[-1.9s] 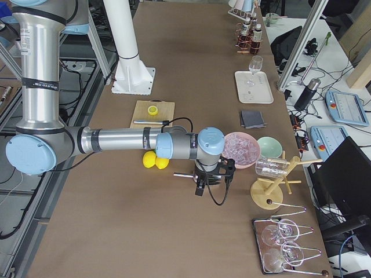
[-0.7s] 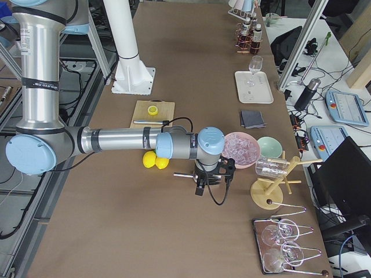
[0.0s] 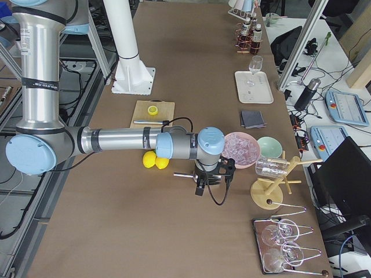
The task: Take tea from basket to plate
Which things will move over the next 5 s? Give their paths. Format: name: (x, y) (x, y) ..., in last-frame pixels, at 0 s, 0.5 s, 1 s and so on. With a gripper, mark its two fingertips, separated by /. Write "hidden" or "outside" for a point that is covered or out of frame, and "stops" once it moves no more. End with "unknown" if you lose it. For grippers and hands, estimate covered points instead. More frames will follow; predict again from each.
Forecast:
robot's left gripper: outside/(206, 1) outside/(206, 1) outside/(207, 1) outside/(207, 1) outside/(208, 0) outside outside outside outside (261, 5)/(248, 8) (261, 6)/(249, 8)

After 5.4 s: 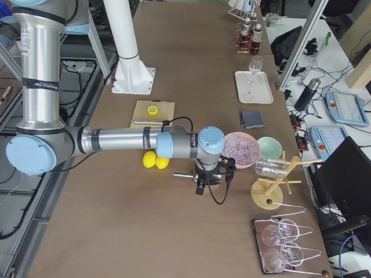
copper wire basket: (248, 37) (247, 34) (246, 32) (244, 30) (231, 25) (219, 23) (207, 37) (203, 48) (203, 56) (204, 64) (200, 65)
tea bottle with white cap: (256, 40) (255, 38) (255, 36) (254, 33) (242, 27) (230, 25) (218, 42) (212, 53) (212, 60) (213, 67) (208, 70)
tea bottle with white cap: (244, 34) (243, 31) (241, 29) (239, 27) (227, 21) (214, 19) (203, 33) (198, 44) (198, 52) (198, 60) (193, 62)
tea bottle with white cap: (252, 28) (250, 27) (249, 26) (248, 24) (236, 19) (224, 17) (215, 32) (211, 41) (211, 47) (211, 53) (207, 55)
robot's left gripper: (261, 5)/(249, 7) (259, 7)/(250, 9) (255, 9)/(252, 10) outside/(250, 0) outside outside (221, 5)/(218, 6) (214, 19)/(211, 19) (209, 31)/(205, 31) (205, 33)/(202, 33) (202, 37)/(199, 37)
robot's right gripper: (204, 171)/(200, 191) (203, 171)/(199, 191) (201, 174)/(197, 193) (202, 173)/(197, 192) (202, 173)/(198, 192) (203, 172)/(198, 191) (202, 174)/(197, 193) (203, 175)/(198, 194) (208, 167)/(206, 186) (219, 141)/(217, 157) (217, 122)/(213, 137)

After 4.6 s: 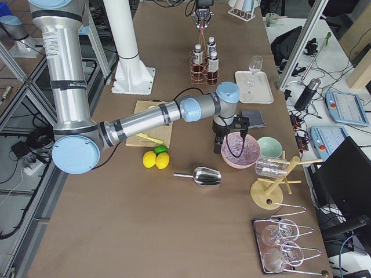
copper wire basket: (204, 65) (199, 66) (194, 66) (191, 67) (190, 67) (190, 68) (190, 68) (190, 68) (190, 67) (190, 67) (193, 66)
tea bottle with white cap: (213, 68) (207, 70) (201, 71) (197, 73) (197, 73) (197, 74) (197, 74) (197, 74) (197, 73) (196, 71) (200, 67)
tea bottle with white cap: (198, 61) (193, 62) (188, 62) (184, 63) hidden hidden hidden hidden hidden hidden (185, 63)
tea bottle with white cap: (211, 54) (207, 56) (202, 57) (199, 59) (198, 60) (197, 61) (197, 61) (197, 61) (197, 61) (197, 60) (199, 58)
robot's right gripper: (219, 137)/(217, 153) (217, 119)/(213, 134) (219, 98)/(214, 111) (211, 74)/(204, 85) (207, 60)/(200, 69) (210, 56)/(203, 64) (209, 55)/(203, 62) (207, 57)/(201, 63) (204, 58)/(199, 63) (201, 59)/(198, 62) (200, 55)/(197, 58)

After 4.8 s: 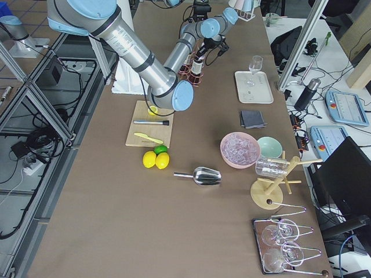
copper wire basket: (191, 66) (198, 67) (204, 67) (202, 68) (200, 69) (201, 62) (205, 47) (209, 32) (220, 26) (233, 23) (240, 25)
tea bottle with white cap: (196, 69) (207, 63) (218, 58) (228, 61) (239, 65) (247, 70) (251, 76) (255, 82) stops
tea bottle with white cap: (185, 63) hidden hidden hidden hidden hidden hidden (206, 24) (215, 23) (226, 22) (234, 23)
tea bottle with white cap: (198, 58) (203, 58) (208, 57) hidden hidden hidden hidden (215, 19) (224, 18) (235, 17) hidden
robot's left gripper: (202, 39)/(198, 39) (201, 38)/(198, 38) (202, 34)/(198, 34) (201, 34)/(198, 34) (199, 37)/(196, 36) (201, 34)/(198, 34) (208, 13)/(205, 14) outside outside outside outside
robot's right gripper: (199, 57)/(196, 59) (206, 50)/(203, 53) (224, 42)/(221, 45) (233, 36)/(230, 39) (241, 43)/(239, 46) (252, 62)/(250, 65) (253, 71)/(253, 75) (257, 70)/(258, 74) (258, 70)/(259, 73) (257, 70)/(259, 73) (257, 63)/(259, 70)

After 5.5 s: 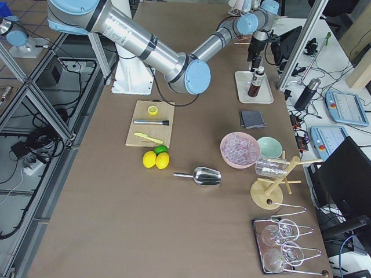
copper wire basket: (246, 28) (248, 31) (247, 33) (246, 34) stops
robot's left gripper: outside outside/(253, 1) (255, 3)/(252, 4) (254, 4)/(251, 5) (252, 5)/(249, 6) (257, 2)/(244, 6) outside/(247, 3) outside outside outside/(219, 1) (213, 0)/(213, 4)
robot's right gripper: (248, 62)/(251, 72) (230, 95)/(232, 106) (208, 141)/(207, 156) (184, 173)/(180, 192) (177, 189)/(173, 210) (185, 188)/(181, 209) (191, 190)/(187, 211) (192, 191)/(187, 212) (191, 191)/(187, 212) (194, 188)/(191, 209) (196, 187)/(192, 208)

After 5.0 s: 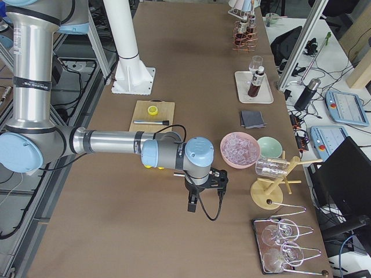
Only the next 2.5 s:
robot's left gripper: (213, 0)/(213, 4) outside/(208, 1) outside/(204, 1) stops
robot's right gripper: (196, 187)/(192, 208) (195, 186)/(192, 207) (195, 185)/(192, 206) (191, 183)/(187, 205) (188, 184)/(184, 205) (188, 184)/(184, 205)

